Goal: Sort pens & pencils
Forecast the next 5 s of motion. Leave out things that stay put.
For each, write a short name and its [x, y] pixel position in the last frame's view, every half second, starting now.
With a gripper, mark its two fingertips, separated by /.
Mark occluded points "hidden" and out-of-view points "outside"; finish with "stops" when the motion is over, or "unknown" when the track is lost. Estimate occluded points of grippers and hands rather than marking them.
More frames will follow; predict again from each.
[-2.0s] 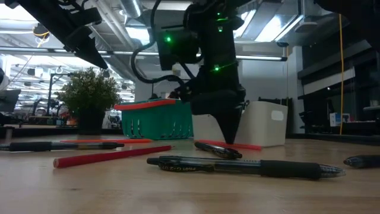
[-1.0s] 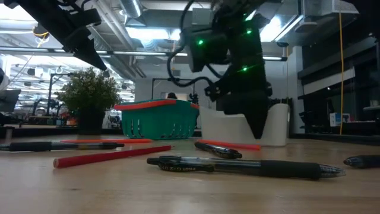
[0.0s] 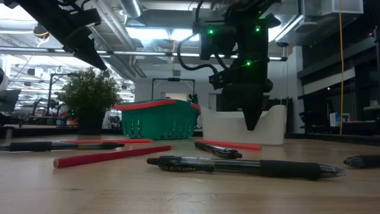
orange pencil: [229, 144] [229, 144] [229, 144] [229, 144] [228, 144] [224, 145] [220, 145] stops
robot's right gripper: [251, 133]/[251, 133] [245, 133]/[245, 133] [238, 135]/[239, 135] [231, 139]/[237, 138] [232, 154]/[238, 152] [232, 154]/[234, 153] [231, 150]/[231, 150] [219, 117]/[219, 117] [211, 121]/[214, 121] [214, 140]/[220, 139] [214, 145]/[219, 144]

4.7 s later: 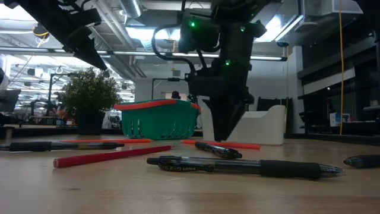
orange pencil: [220, 144] [219, 144] [217, 145] [217, 145] [206, 134] [201, 129] [205, 142] stops
robot's right gripper: [217, 144]/[222, 143] [214, 152]/[219, 151] [214, 156]/[218, 155] [215, 155]/[216, 155] [202, 136]/[203, 136] [196, 113]/[196, 113] [189, 119]/[193, 119] [193, 139]/[197, 137] [192, 138]/[197, 136] [191, 150]/[196, 148] [193, 151]/[194, 151]

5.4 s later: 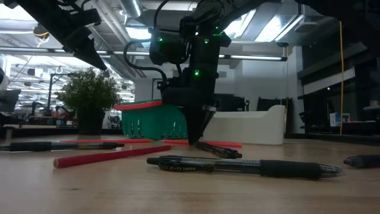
orange pencil: [202, 143] [202, 143] [201, 143] [197, 143] [197, 143] [201, 144] [206, 144] [212, 144] [214, 144] [212, 144] [207, 144]
robot's right gripper: [193, 152]/[194, 151] [192, 147]/[193, 147] [192, 146]/[192, 146] [185, 148]/[187, 147] [187, 154]/[188, 154] [194, 158]/[195, 157] [202, 159]/[203, 158] [207, 158]/[207, 158] [204, 147]/[204, 147] [198, 147]/[199, 147] [196, 152]/[198, 152]

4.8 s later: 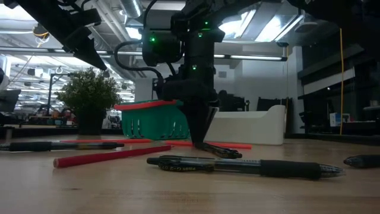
robot's left gripper: [105, 69]/[106, 69] [105, 69]/[106, 69] [105, 69]/[106, 69] [105, 69]/[106, 69] [105, 69]/[106, 69] [105, 69]/[106, 69] [105, 69]/[106, 69] [105, 69]/[106, 69] [105, 69]/[106, 69] [106, 69]/[106, 68] [116, 50]/[112, 45]
robot's right gripper: [195, 148]/[197, 147] [199, 155]/[200, 155] [200, 154]/[201, 154] [197, 141]/[198, 141] [197, 140]/[197, 140] [196, 139]/[196, 139] [196, 139]/[196, 139] [187, 146]/[188, 145] [187, 149]/[190, 148] [192, 130]/[195, 130] [203, 62]/[204, 60]

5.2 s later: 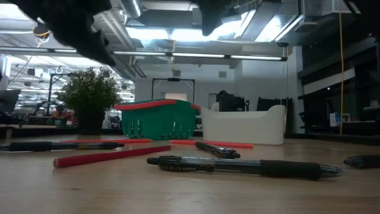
orange pencil: [106, 141] [106, 141] [106, 141] [106, 141] [106, 141] [106, 141] [106, 141] [105, 141] [99, 141] [96, 132] [105, 112]
robot's left gripper: [115, 66]/[110, 62] [110, 111]/[107, 111] [109, 121]/[110, 120] [108, 125]/[110, 124] [101, 140]/[103, 139] [97, 147]/[99, 146] [95, 148]/[96, 148] [87, 150]/[88, 150] [84, 150]/[84, 150] [86, 138]/[86, 138] [81, 137]/[81, 137]
robot's right gripper: [206, 38]/[208, 37] [206, 8]/[209, 8] [206, 9]/[209, 9] [206, 9]/[208, 9] [204, 7]/[207, 7] [202, 6]/[205, 6] [202, 6]/[205, 6] [202, 6]/[205, 6] [200, 5]/[203, 5] stops

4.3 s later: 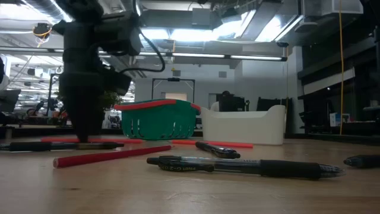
orange pencil: [92, 140] [101, 120] [111, 100] [120, 80] [147, 85] hidden hidden hidden hidden hidden hidden
robot's left gripper: [84, 141]/[84, 141] [84, 138]/[84, 137] [87, 122]/[87, 122] [114, 80]/[114, 80] [144, 84]/[144, 84] [148, 109]/[148, 109] [149, 110]/[149, 110] [148, 110]/[151, 110] [126, 98]/[127, 98] [157, 105]/[155, 106] [183, 132]/[180, 133]
robot's right gripper: [200, 4]/[203, 4] [200, 5]/[203, 5] [198, 3]/[200, 3] [197, 3]/[200, 3] [198, 3]/[200, 3] [197, 2]/[200, 2] [197, 2]/[199, 2] [197, 2]/[199, 2] [204, 1]/outside outside outside

